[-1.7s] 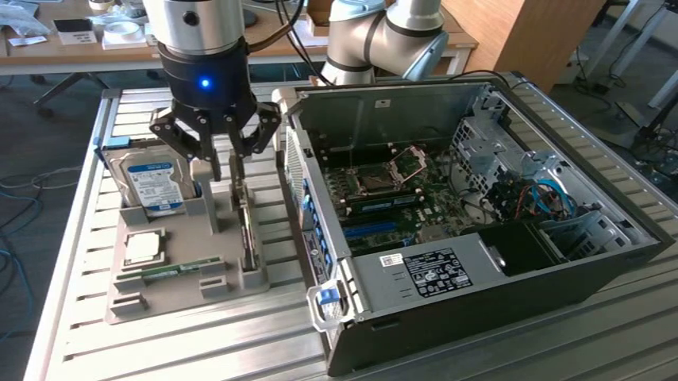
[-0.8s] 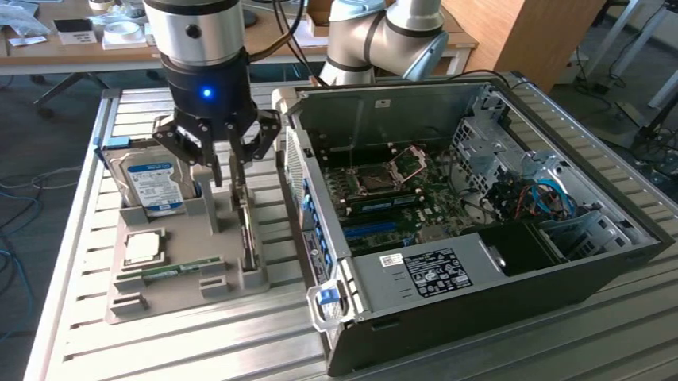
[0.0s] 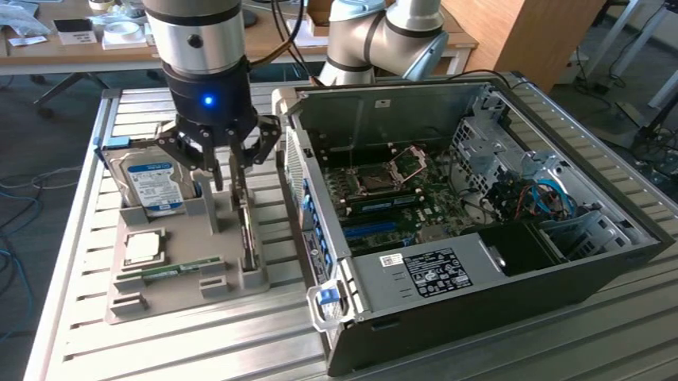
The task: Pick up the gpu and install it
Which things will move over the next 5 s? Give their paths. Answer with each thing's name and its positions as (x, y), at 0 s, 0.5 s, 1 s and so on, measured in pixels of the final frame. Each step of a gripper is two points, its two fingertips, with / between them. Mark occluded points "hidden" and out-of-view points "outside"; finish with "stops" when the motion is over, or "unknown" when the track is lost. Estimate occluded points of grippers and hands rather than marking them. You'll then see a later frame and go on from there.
gripper: (244, 186)/(223, 188) (244, 191)/(224, 193) (245, 194)/(224, 196) (245, 197)/(225, 199) (245, 197)/(225, 199) (248, 198)/(228, 200) (248, 200)/(228, 202) (249, 205)/(229, 207) stops

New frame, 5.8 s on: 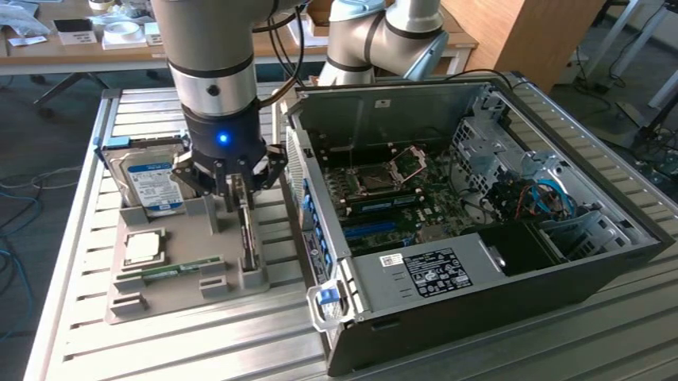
gripper: (252, 208)/(233, 210) (253, 211)/(234, 213) (253, 214)/(234, 216) (254, 214)/(235, 217) (255, 216)/(236, 218) (255, 218)/(236, 220) (256, 220)/(237, 222) (256, 222)/(237, 225) (256, 225)/(238, 227) stops

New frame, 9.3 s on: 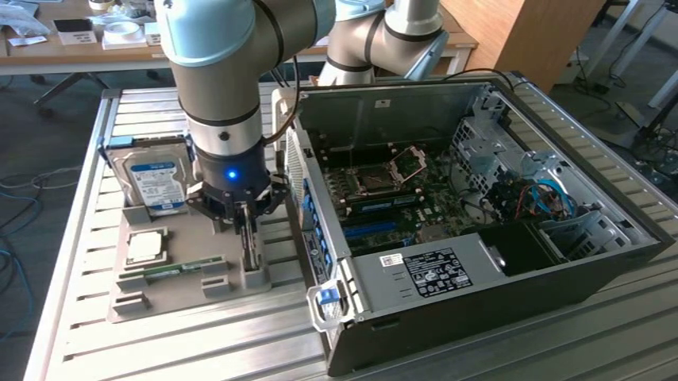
graphics card: (247, 222) (246, 221) (245, 218) (244, 211) (243, 207) (243, 205) stops
gripper: (255, 230)/(242, 232) (255, 229)/(242, 231) (254, 225)/(241, 226) (253, 217)/(240, 218) (253, 209)/(239, 210) (253, 208)/(240, 210) (252, 209)/(240, 210) (252, 208)/(240, 210) (252, 205)/(239, 207) stops

